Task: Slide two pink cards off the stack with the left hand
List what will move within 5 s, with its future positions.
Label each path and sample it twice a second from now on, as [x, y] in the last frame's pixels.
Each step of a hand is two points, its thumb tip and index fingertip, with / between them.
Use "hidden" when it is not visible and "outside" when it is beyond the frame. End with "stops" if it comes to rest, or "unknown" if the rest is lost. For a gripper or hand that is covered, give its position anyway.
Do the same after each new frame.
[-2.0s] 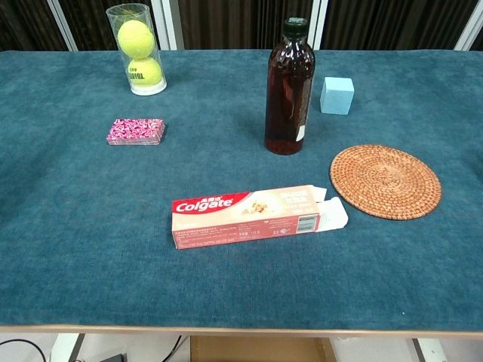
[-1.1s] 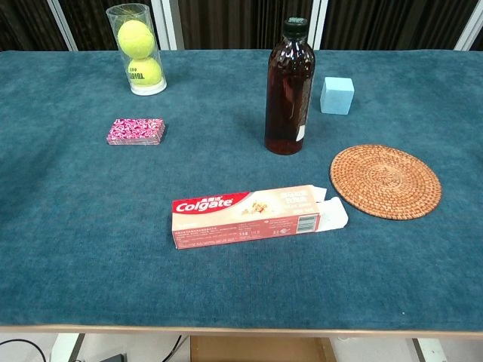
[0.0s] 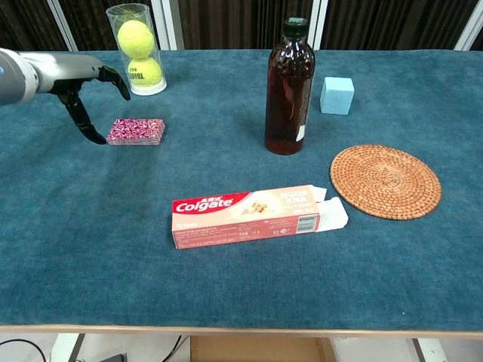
pink patterned cards: [136, 130] [136, 130] [136, 130] [136, 130] [136, 130] [136, 130] [137, 129] [137, 127] [136, 124] [137, 116] [153, 96]
left robot hand: [104, 143]/[128, 99] [118, 145]/[137, 112] [126, 144]/[142, 117] [130, 143]/[144, 117] [134, 143]/[146, 118] [135, 143]/[146, 118] [137, 142]/[148, 118] [138, 140]/[149, 115] [135, 135]/[147, 112] [136, 126]/[149, 104] [154, 107]/[165, 85]

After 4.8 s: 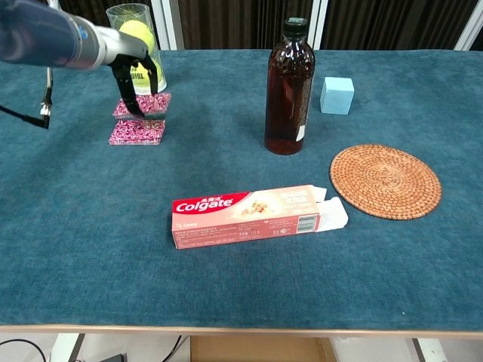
pink patterned cards: [142, 106] [169, 82] [193, 97] [202, 106] [203, 110] [203, 114] stops
left robot hand: [143, 116]/[155, 94] [170, 94]/[180, 72] [194, 109]/[204, 87] [204, 118]/[214, 96] [206, 122]/[214, 100] [206, 124]/[215, 103] [208, 125]/[216, 103] [211, 114]/[220, 90] [139, 109]/[154, 83] [121, 128]/[138, 102] [127, 141]/[142, 116]

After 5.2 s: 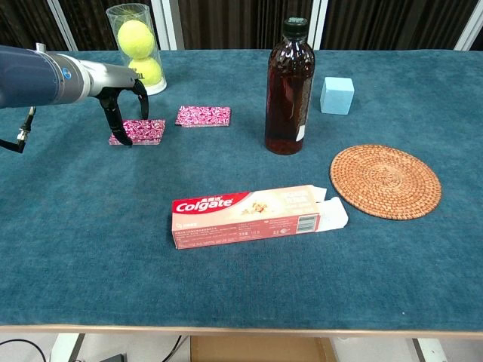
pink patterned cards: [137, 131] [137, 131] [138, 131] [138, 130] [138, 127] [138, 126] [155, 122] [179, 129] [190, 141] [184, 147] [183, 147]
left robot hand: [131, 144]/[145, 119] [134, 147]/[148, 121] [134, 146]/[147, 120] [134, 144]/[146, 120] [133, 140]/[146, 117] [133, 138]/[147, 115] [152, 135]/[168, 111] [175, 143]/[190, 118] [184, 154]/[199, 130] [180, 160]/[194, 136] [179, 159]/[194, 135]

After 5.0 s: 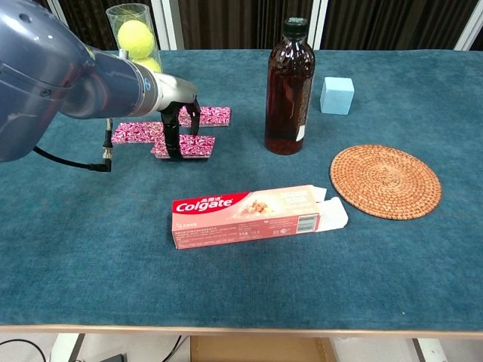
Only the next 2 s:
left robot hand: [179, 159]/[194, 135] [181, 163]/[195, 135] [169, 126]/[187, 85] [137, 75]/[160, 15] outside

